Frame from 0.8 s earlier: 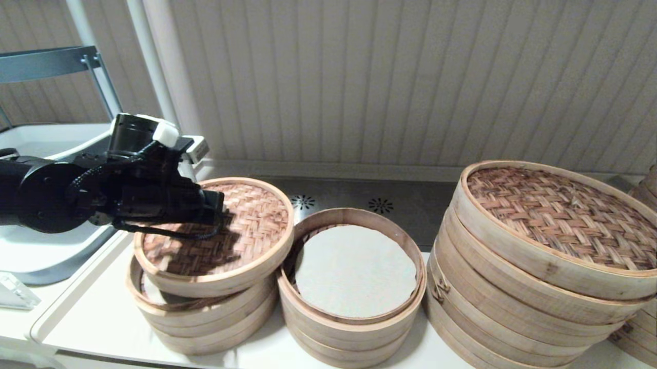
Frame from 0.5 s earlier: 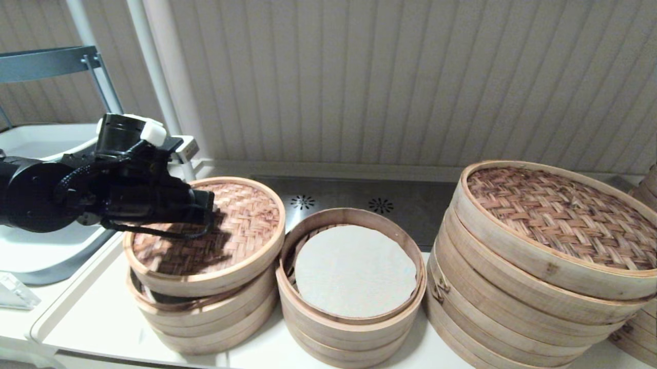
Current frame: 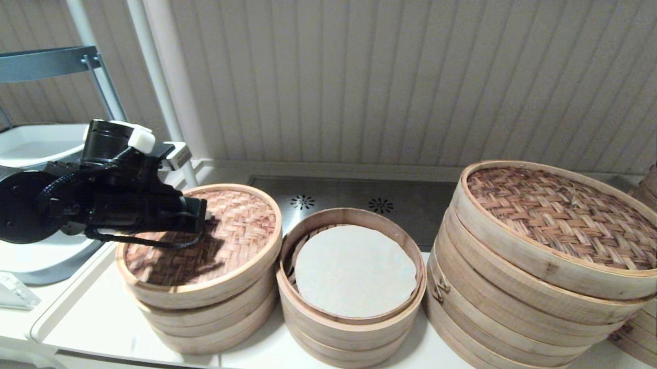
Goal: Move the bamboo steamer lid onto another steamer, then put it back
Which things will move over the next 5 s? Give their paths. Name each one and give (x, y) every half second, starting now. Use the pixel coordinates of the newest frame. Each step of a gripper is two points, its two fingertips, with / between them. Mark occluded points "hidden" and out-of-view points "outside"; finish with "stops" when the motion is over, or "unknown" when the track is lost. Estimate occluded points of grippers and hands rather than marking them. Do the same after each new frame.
gripper: (209, 219)/(210, 214) (203, 224)/(204, 219) (203, 225)/(204, 220) (203, 226)/(204, 221) (205, 227)/(206, 220) (212, 213)/(214, 208) (185, 185)/(187, 179) (130, 170)/(129, 162) outside outside outside

